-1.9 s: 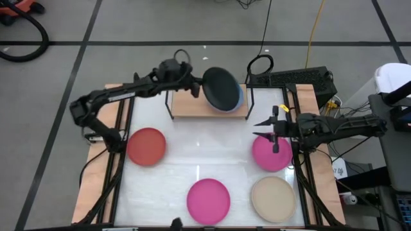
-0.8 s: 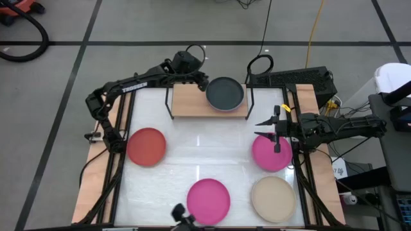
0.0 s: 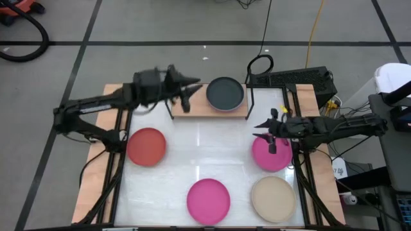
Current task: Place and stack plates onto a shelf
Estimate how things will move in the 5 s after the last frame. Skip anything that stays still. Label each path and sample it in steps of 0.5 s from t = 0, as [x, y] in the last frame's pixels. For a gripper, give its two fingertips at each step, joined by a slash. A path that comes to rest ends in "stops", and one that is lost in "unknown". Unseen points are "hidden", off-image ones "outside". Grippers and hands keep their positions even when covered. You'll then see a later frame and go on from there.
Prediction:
pink plate: [272, 152] [272, 152] [272, 152] [264, 141] [245, 139] [222, 119] [207, 98] [193, 93] stops
robot's left gripper: [200, 79]/[203, 84] [193, 109]/[194, 114] [192, 113]/[193, 117] [192, 113]/[193, 117] [191, 111]/[193, 116] [182, 104]/[183, 109] [168, 105]/[169, 110] stops
robot's right gripper: [253, 134]/[254, 128] [255, 153]/[255, 148] [253, 161]/[255, 157] [255, 159]/[256, 157] [245, 161]/[245, 161] [225, 136]/[225, 136] [210, 116]/[210, 116] [193, 109]/[193, 109] [193, 110]/[193, 110] [193, 103]/[193, 103] [193, 106]/[193, 105]

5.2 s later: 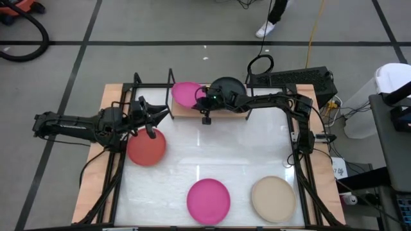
red plate: [146, 146] [146, 146] [146, 146] [146, 146] [146, 146] [146, 146] [148, 146] [167, 137] [191, 111] [195, 78] [190, 85]
robot's left gripper: [168, 106]/[169, 110] [169, 108]/[170, 112] [169, 113]/[171, 117] [160, 122]/[163, 125] [160, 143]/[163, 147] [164, 150]/[167, 153] [163, 154]/[166, 156] [168, 154]/[168, 155] [196, 120]/[196, 120] [193, 100]/[193, 100] [186, 108]/[185, 108]
robot's right gripper: [193, 108]/[193, 106] [192, 111]/[192, 108] [207, 118]/[207, 114] [237, 127]/[236, 122] [237, 138]/[237, 134] [238, 142]/[237, 138] stops

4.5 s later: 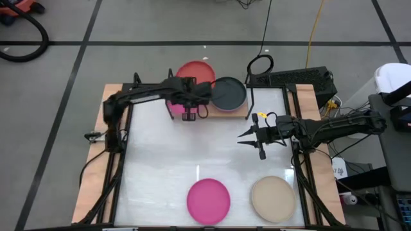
red plate: [195, 78] [190, 85] [184, 92] [187, 95] [190, 97] stops
robot's left gripper: [193, 100]/[193, 100] [186, 108]/[185, 108] [182, 111]/[182, 111] [186, 112]/[186, 113] [188, 111]/[188, 113] [187, 106]/[188, 111] [201, 105]/[203, 111] [205, 122]/[206, 128] [203, 118]/[205, 124] [204, 122]/[205, 127] [204, 125]/[205, 131]
robot's right gripper: [238, 142]/[237, 138] [238, 142]/[237, 138] [238, 142]/[237, 138] [238, 142]/[237, 138] [238, 142]/[237, 138] [238, 142]/[237, 138] [240, 146]/[239, 142] [248, 150]/[248, 146] [248, 157]/[247, 153] [262, 174]/[260, 171] [265, 180]/[263, 177]

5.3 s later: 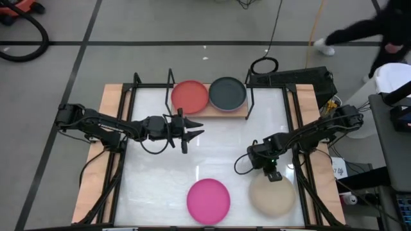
beige plate: [272, 194] [247, 169] [209, 113] [200, 81] [192, 90] [190, 95] stops
pink plate: [209, 201] [209, 201] [209, 201] [209, 201] [209, 201] [209, 201] [209, 201] [209, 201] [209, 201] [207, 199] [206, 175]
robot's left gripper: [204, 125]/[205, 131] [201, 121]/[203, 125] [188, 106]/[190, 111] [178, 102]/[180, 107] [178, 104]/[181, 109] [178, 105]/[181, 110] [187, 124]/[188, 129] [199, 165]/[200, 170] [201, 178]/[202, 182] [198, 177]/[200, 181] [204, 165]/[204, 165]
robot's right gripper: [265, 175]/[265, 174] [244, 153]/[244, 153] [220, 91]/[220, 91] [213, 68]/[213, 68] [206, 77]/[206, 77] [204, 80]/[206, 77] [216, 93]/[216, 87] [256, 126]/[254, 118] [256, 134]/[254, 127] stops

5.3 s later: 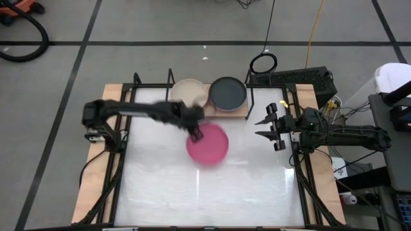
pink plate: [207, 144] [193, 84] [191, 91] [189, 96] stops
robot's left gripper: [198, 127]/[198, 127] [178, 76]/[178, 76] [177, 80]/[178, 81] [179, 80]/[182, 82] [158, 77]/[161, 81] [155, 97]/[157, 101] [161, 107]/[162, 112] [164, 115]/[165, 118] [158, 116]/[160, 120] [160, 120]/[160, 121] [160, 120]/[160, 120]
robot's right gripper: [255, 131]/[254, 124] [254, 132]/[252, 125] [251, 131]/[250, 125] [250, 130]/[249, 123] [266, 113]/[268, 107] [263, 121]/[264, 115] [256, 127]/[256, 122] [256, 127]/[256, 122] [255, 128]/[256, 123] stops

